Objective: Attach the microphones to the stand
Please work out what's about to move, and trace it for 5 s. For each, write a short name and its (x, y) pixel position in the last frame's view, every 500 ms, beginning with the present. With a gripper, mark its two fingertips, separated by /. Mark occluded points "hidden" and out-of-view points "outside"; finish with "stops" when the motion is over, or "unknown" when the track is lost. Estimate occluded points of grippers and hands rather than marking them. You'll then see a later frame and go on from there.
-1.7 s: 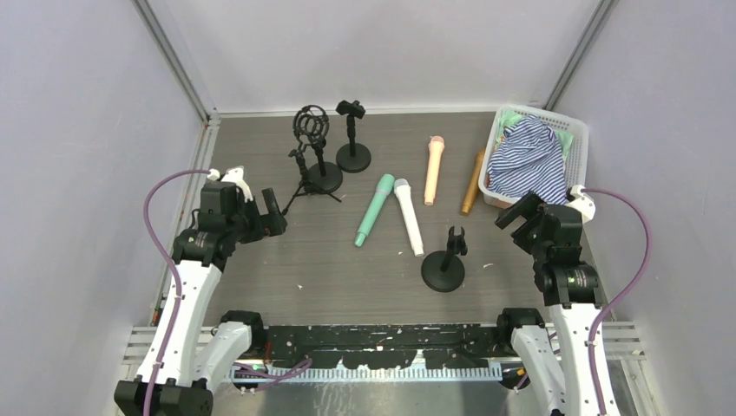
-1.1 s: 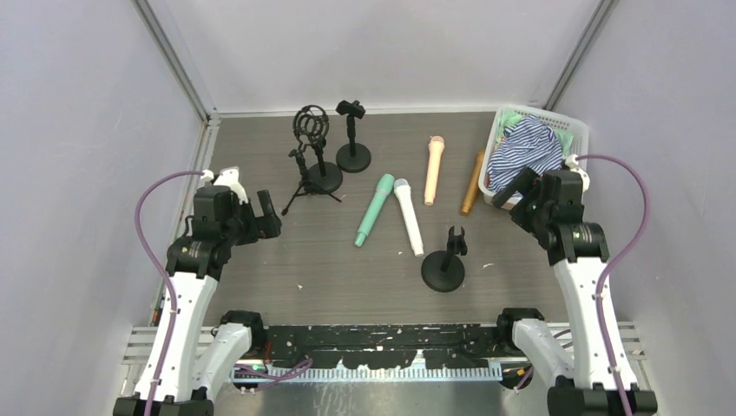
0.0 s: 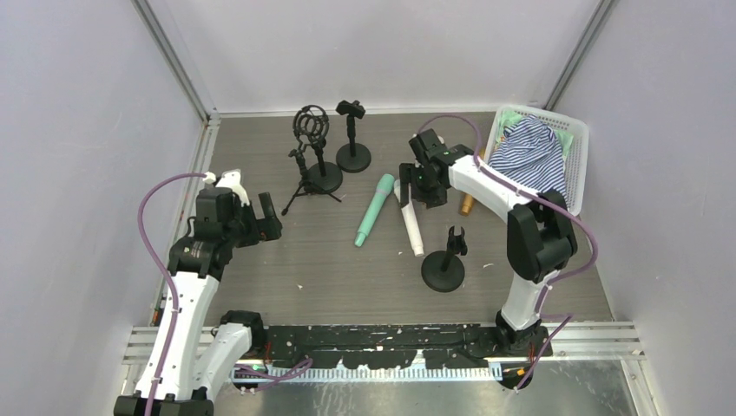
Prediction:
white microphone: (408, 215) (409, 215) (409, 215) (410, 203) (415, 176) (417, 177) (405, 188) (400, 189) (405, 188) (441, 186) (507, 188)
robot's left gripper: (245, 231)/(280, 224) (247, 231)/(282, 224) (247, 232)/(282, 225) (243, 231)/(278, 222) (274, 214)/(309, 215) (351, 194)/(386, 210) (381, 192)/(414, 211) (398, 204)/(409, 211) (400, 207)/(411, 215) (395, 211)/(420, 232) (418, 246)/(432, 279)
robot's right gripper: (403, 206)/(427, 207) (399, 209)/(421, 208) (402, 208)/(417, 206) (403, 202)/(415, 201) (413, 155)/(426, 157) (415, 156)/(425, 160) (395, 170)/(404, 173) (397, 167)/(404, 170) (397, 163)/(408, 170) (428, 165)/(439, 171) (521, 160)/(534, 169)

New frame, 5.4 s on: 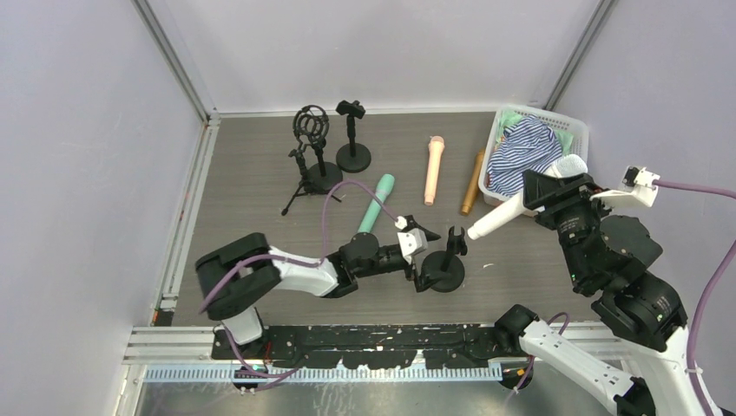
white microphone: (530, 194) (535, 196) (538, 198) (542, 199) (513, 191) (481, 181) (470, 171) (462, 163) (452, 163) (450, 169) (454, 171)
black round-base microphone stand: (445, 262) (445, 261) (444, 261) (444, 260) (428, 248) (415, 237) (418, 239) (422, 242) (425, 247) (429, 249) (431, 249)
robot's left gripper: (441, 237)/(452, 273) (455, 219)/(466, 248) (462, 231)/(465, 247) (461, 231)/(462, 237) (427, 205)/(432, 210) (417, 200)/(423, 204) (415, 199)/(421, 202) (421, 203)/(427, 206) (425, 207)/(431, 210) stops
robot's right gripper: (525, 170)/(540, 179) (536, 174)/(551, 182) (536, 174)/(551, 182) (535, 174)/(551, 182) (514, 170)/(530, 175) (468, 161)/(484, 162) (453, 150)/(469, 149) (449, 145)/(466, 143) (440, 144)/(457, 142) (436, 163)/(452, 157) (439, 164)/(454, 158)

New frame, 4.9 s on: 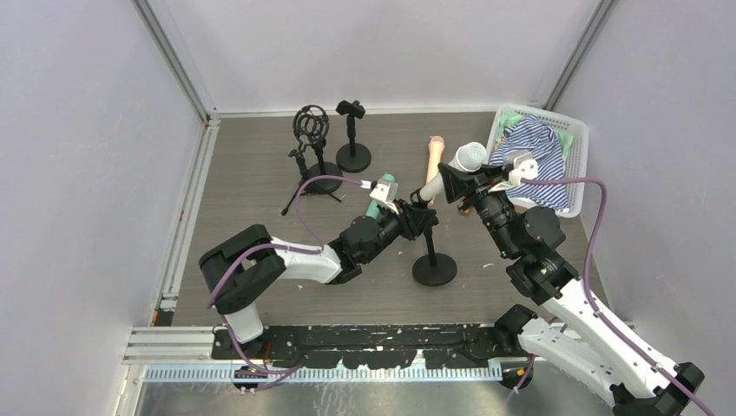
white microphone: (453, 171) (456, 172) (457, 173) (454, 168) (446, 169) (444, 168) (441, 168) (435, 167) (430, 165) (428, 167) (451, 189)
robot's right gripper: (438, 164)/(454, 159) (441, 161)/(456, 157) (442, 168)/(457, 163) (440, 160)/(454, 157) (432, 161)/(447, 157) (429, 161)/(444, 157) (426, 163)/(440, 159) (419, 163)/(433, 160) (412, 163)/(426, 160) (410, 165)/(424, 161) (421, 187)/(440, 179)

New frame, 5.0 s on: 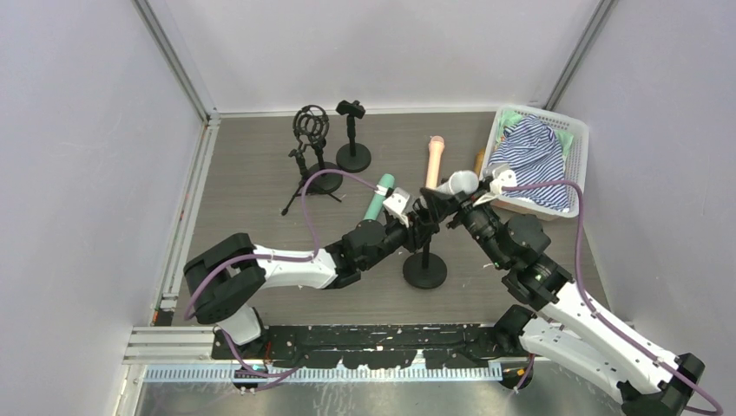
white microphone: (451, 190) (453, 203) (454, 208) (451, 210) (449, 210) (444, 207) (436, 202) (427, 196) (421, 195) (421, 201) (427, 215)
black round-base microphone stand: (425, 251) (420, 248) (410, 242) (408, 240) (407, 238) (405, 236) (403, 235) (402, 234) (402, 234) (404, 237) (409, 243)
robot's left gripper: (430, 218)/(437, 222) (430, 217)/(437, 222) (422, 212)/(429, 218) (422, 212)/(429, 218) (421, 212)/(428, 218) (420, 212)/(427, 218) (416, 209)/(423, 215) (413, 208)/(420, 213) (413, 208)/(420, 214) (413, 208)/(420, 214) (414, 214)/(422, 219)
robot's right gripper: (420, 189)/(440, 180) (442, 211)/(468, 197) (462, 199)/(493, 195) (449, 211)/(483, 210) (448, 215)/(471, 214) (443, 215)/(465, 214) (435, 206)/(456, 205) (421, 204)/(442, 202) (415, 206)/(435, 203) (410, 205)/(430, 201) (415, 205)/(440, 201)

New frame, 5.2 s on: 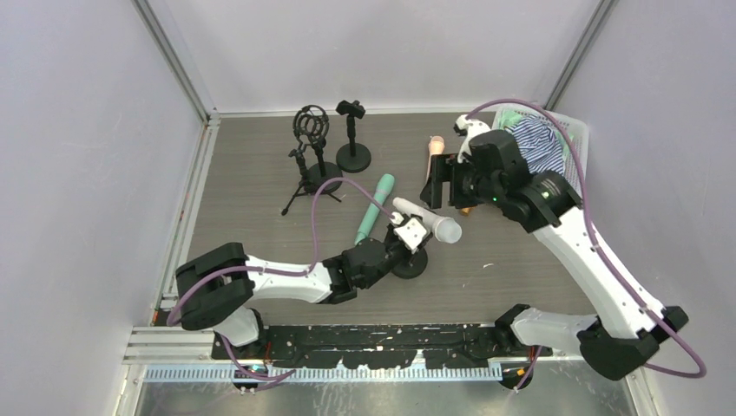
white microphone: (429, 221) (372, 195) (304, 162) (268, 140) (248, 125) (235, 118) (234, 125) stops
black round-base microphone stand: (411, 246) (364, 230) (308, 211) (279, 193) (265, 175) (256, 165) stops
black tripod stand with shock mount: (309, 157) (309, 157) (309, 157) (309, 157) (309, 157) (309, 157) (309, 157) (309, 157) (309, 157) (310, 165) (312, 182)
robot's left gripper: (424, 226)/(430, 233) (409, 233)/(416, 240) (309, 178)/(318, 181) (241, 170)/(249, 168) (232, 149)/(240, 147) (239, 134)/(252, 132) (228, 142)/(257, 136) (268, 176)/(299, 173) (288, 166)/(313, 164) (301, 158)/(310, 157) (303, 176)/(311, 176)
robot's right gripper: (423, 196)/(454, 192) (463, 193)/(496, 189) (458, 195)/(490, 193) (457, 200)/(488, 198) (451, 208)/(481, 205) (445, 212)/(475, 209) (443, 216)/(472, 213) (442, 216)/(472, 213) (442, 216)/(471, 212) (444, 215)/(474, 212) (438, 212)/(468, 213)

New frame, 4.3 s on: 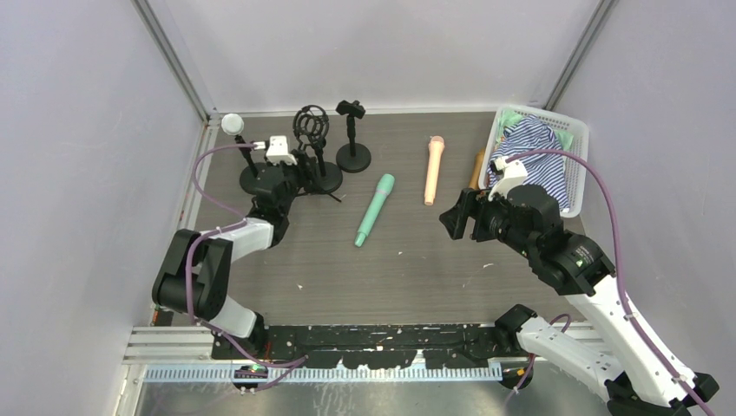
black tripod stand with shock mount: (309, 157) (311, 175) (314, 193) (327, 213) (327, 215) (328, 217) (328, 219) (338, 219) (346, 221) stops
green microphone: (375, 208) (375, 208) (375, 208) (375, 208) (375, 208) (375, 208) (380, 211) (403, 229) (424, 257) (430, 265) (429, 265)
robot's left gripper: (295, 157)/(312, 156) (300, 165)/(309, 165) (303, 189)/(311, 190) (322, 206)/(330, 208) (321, 210)/(329, 212) (321, 211)/(329, 213) (321, 213)/(328, 215) (330, 215)/(337, 218) (339, 217)/(347, 221) stops
robot's right gripper: (443, 216)/(472, 212) (442, 213)/(472, 213) (431, 211)/(460, 214) (410, 210)/(437, 218) (388, 199)/(414, 211) (373, 191)/(399, 201) (380, 195)/(397, 199) (403, 213)/(418, 214) (414, 242)/(429, 237) (416, 248)/(437, 241) (415, 245)/(437, 243)

